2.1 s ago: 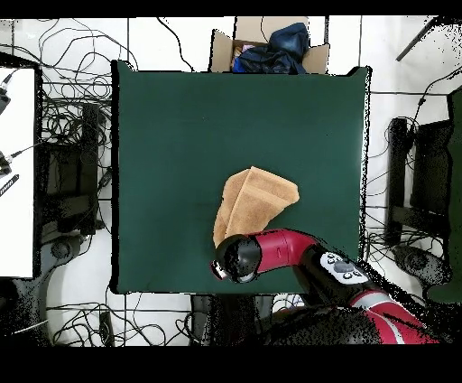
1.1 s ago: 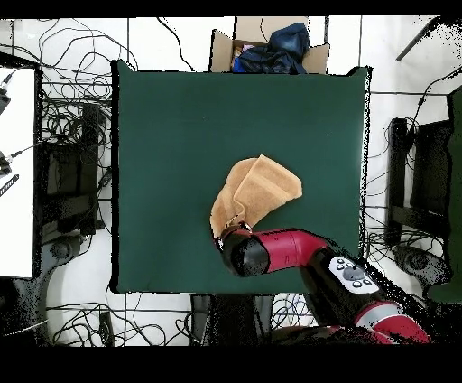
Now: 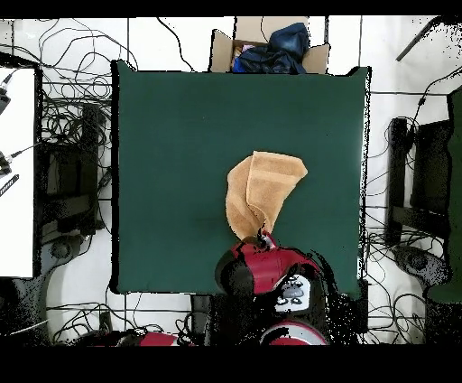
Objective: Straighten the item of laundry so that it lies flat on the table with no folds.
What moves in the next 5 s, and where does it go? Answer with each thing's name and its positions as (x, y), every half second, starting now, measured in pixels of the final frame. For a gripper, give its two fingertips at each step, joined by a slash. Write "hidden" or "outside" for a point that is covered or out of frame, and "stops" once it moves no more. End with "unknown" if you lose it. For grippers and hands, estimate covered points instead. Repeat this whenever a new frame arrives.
tan towel: (261, 189) (263, 175) (274, 163) (281, 163) (279, 162) (278, 160) (278, 160) (279, 161) (280, 161) (280, 160) (279, 157)
gripper: (263, 237)/(263, 237) (279, 202)/(279, 202) (307, 190)/(307, 190) (310, 200)/(310, 200) (306, 193)/(306, 193) (300, 188)/(300, 188) (301, 188)/(301, 188) (306, 192)/(306, 192) (307, 192)/(307, 192) (310, 184)/(310, 184) (311, 177)/(311, 177)

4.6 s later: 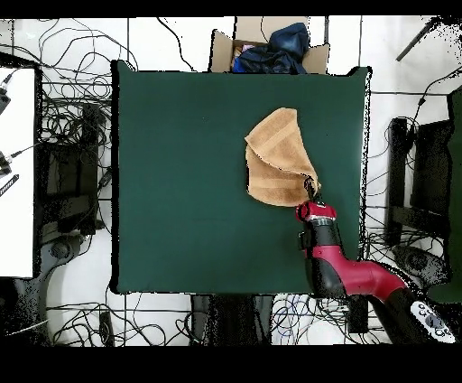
tan towel: (279, 160) (279, 156) (282, 153) (286, 151) (290, 149) (290, 149) (289, 149) (287, 149) (290, 149) (296, 150) (301, 150)
gripper: (310, 183)/(310, 183) (311, 175)/(311, 175) (321, 172)/(321, 172) (329, 160)/(329, 160) (334, 154)/(334, 154) (333, 155)/(333, 155) (328, 158)/(328, 158) (321, 159)/(321, 159) (323, 163)/(323, 163) (337, 157)/(337, 157) (346, 154)/(346, 154)

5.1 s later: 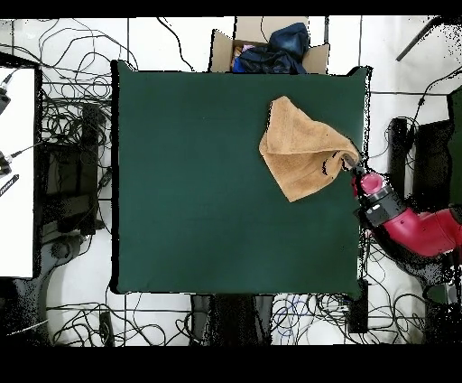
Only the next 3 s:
gripper: (346, 154)/(346, 154) (346, 158)/(346, 158) (346, 160)/(346, 160) (343, 158)/(343, 159) (345, 156)/(345, 157) (343, 156)/(343, 158) (336, 159)/(338, 160)

